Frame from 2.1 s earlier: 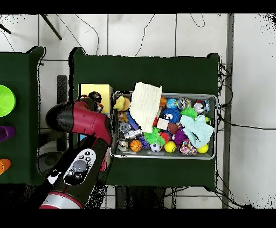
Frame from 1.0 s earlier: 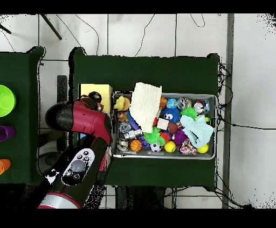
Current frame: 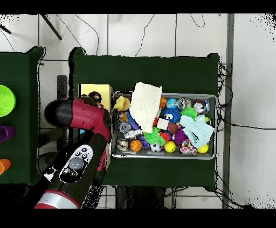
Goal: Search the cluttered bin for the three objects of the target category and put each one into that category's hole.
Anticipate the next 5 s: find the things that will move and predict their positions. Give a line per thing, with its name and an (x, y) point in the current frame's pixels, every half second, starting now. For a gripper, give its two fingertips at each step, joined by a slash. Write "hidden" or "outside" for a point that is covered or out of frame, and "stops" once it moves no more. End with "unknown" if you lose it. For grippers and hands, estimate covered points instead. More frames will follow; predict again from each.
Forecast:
gripper: (101, 101)/(101, 101) (100, 102)/(100, 102) (100, 101)/(100, 101) (98, 102)/(98, 102) (96, 101)/(96, 101) (97, 99)/(97, 99) (97, 99)/(97, 99) (107, 94)/(107, 94) (117, 90)/(117, 90) (124, 86)/(124, 86) (127, 86)/(127, 86)

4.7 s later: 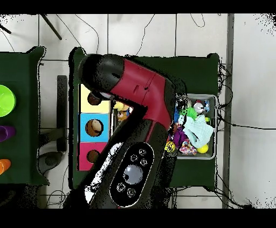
gripper: (126, 86)/(126, 86) (127, 86)/(127, 86) (130, 87)/(130, 87) (137, 88)/(137, 88) (140, 89)/(140, 89) (147, 89)/(147, 89) (151, 90)/(151, 90) (155, 88)/(155, 88) (160, 89)/(160, 89) (166, 93)/(166, 93) (172, 100)/(172, 100)

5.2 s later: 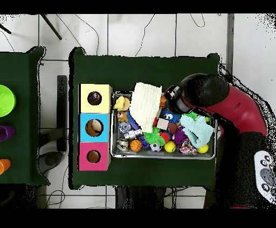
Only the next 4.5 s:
gripper: (174, 103)/(174, 103) (182, 107)/(182, 107) (191, 112)/(191, 112) (191, 115)/(191, 115) (188, 118)/(188, 118) (188, 124)/(188, 124) (188, 129)/(188, 129) (188, 131)/(188, 131) (188, 132)/(188, 132) (189, 135)/(189, 135)

